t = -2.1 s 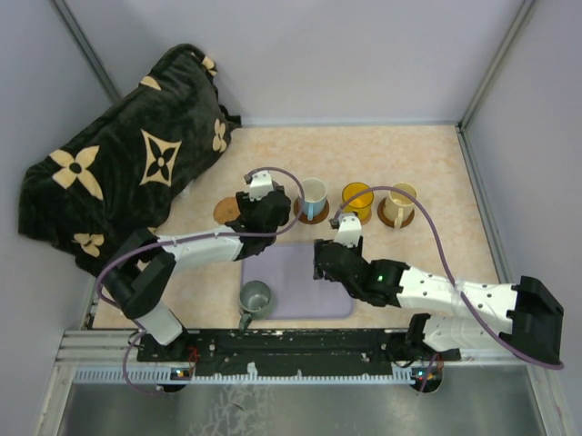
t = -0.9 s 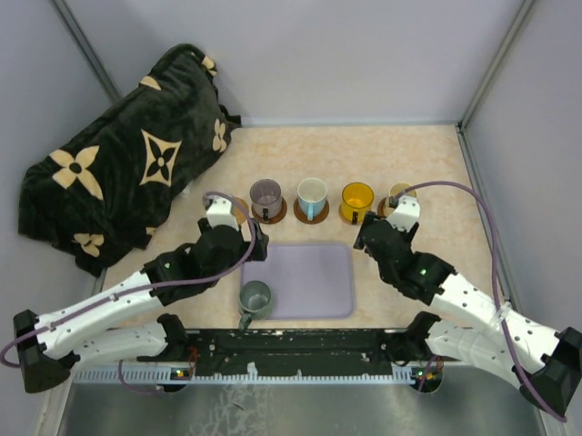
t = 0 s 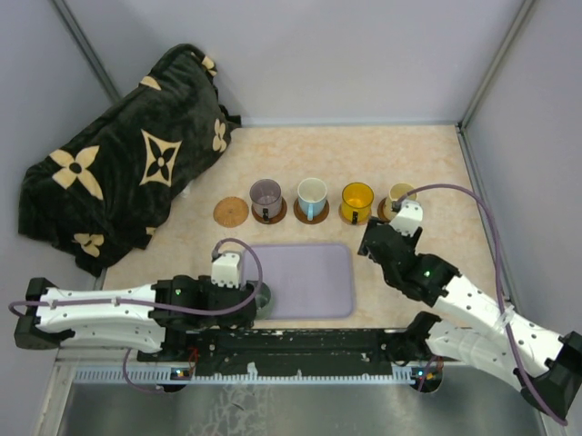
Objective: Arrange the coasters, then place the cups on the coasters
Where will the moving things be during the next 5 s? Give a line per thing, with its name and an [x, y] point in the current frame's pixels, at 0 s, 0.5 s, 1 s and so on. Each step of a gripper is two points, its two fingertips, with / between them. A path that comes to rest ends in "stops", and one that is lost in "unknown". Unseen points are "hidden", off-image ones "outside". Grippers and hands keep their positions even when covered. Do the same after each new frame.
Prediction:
grey-green mug: [255, 301] [255, 299] [255, 298] [254, 297] [255, 292] [248, 278] [229, 245] [222, 208] [225, 201] [229, 201] [230, 201]
robot's left gripper: [223, 309]/[254, 313] [229, 316]/[254, 319] [232, 316]/[251, 318] [239, 317]/[249, 319] [246, 318]/[252, 319] [241, 298]/[247, 299] [218, 260]/[224, 260] [213, 223]/[218, 222] [217, 221]/[222, 221] [223, 215]/[228, 215] [223, 215]/[228, 215]

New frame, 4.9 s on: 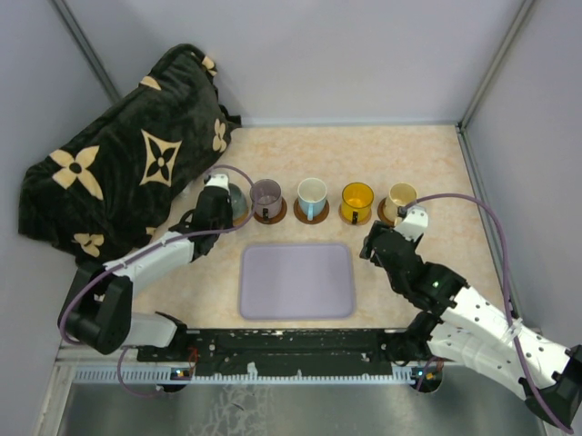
robot's left gripper: [224, 215]/[229, 215] [222, 215]/[227, 214] [221, 215]/[226, 215] [221, 218]/[226, 217] [221, 219]/[226, 218] [221, 221]/[226, 221] [222, 222]/[227, 221] [222, 219]/[227, 219] [223, 220]/[228, 220] [213, 214]/[234, 211] [210, 211]/[233, 208]

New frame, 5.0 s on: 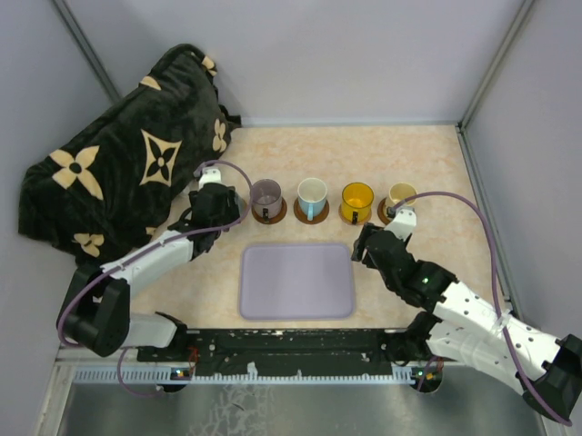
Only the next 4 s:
robot's left gripper: [210, 211]/[233, 208] [206, 216]/[230, 213] [205, 225]/[228, 222] [204, 231]/[227, 227] [203, 231]/[226, 227] [203, 219]/[228, 214] [187, 213]/[218, 205] [160, 224]/[192, 212] [148, 224]/[181, 210]
robot's right gripper: [357, 242]/[379, 246] [356, 242]/[379, 246] [356, 242]/[379, 247] [356, 242]/[379, 247] [357, 244]/[379, 248] [360, 241]/[385, 246] [377, 223]/[410, 232] [434, 210]/[464, 232] [453, 212]/[480, 240]

